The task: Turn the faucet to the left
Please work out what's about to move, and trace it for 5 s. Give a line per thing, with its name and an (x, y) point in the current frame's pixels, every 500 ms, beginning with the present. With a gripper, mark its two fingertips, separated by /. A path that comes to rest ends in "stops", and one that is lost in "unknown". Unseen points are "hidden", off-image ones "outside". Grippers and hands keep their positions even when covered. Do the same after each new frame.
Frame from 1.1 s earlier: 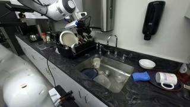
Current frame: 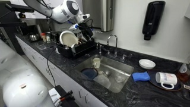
gripper: (93, 40)/(88, 40) (102, 45)/(100, 44) (109, 47)/(109, 45) (111, 46)/(114, 44) (113, 46)/(118, 44) (114, 46)/(119, 43) (118, 49)/(124, 46) (121, 54)/(127, 50) (124, 56)/(130, 52) (127, 58)/(132, 54) (131, 60)/(133, 59)

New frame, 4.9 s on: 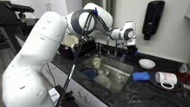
gripper: (131, 60)/(134, 58) (131, 58)/(131, 58) (133, 57)/(133, 57) (134, 56)/(134, 56) (132, 56)/(132, 56) (127, 59)/(127, 59) (127, 59)/(127, 59) (131, 57)/(131, 57) (132, 54)/(133, 54) (130, 57)/(130, 57) (128, 57)/(129, 57)

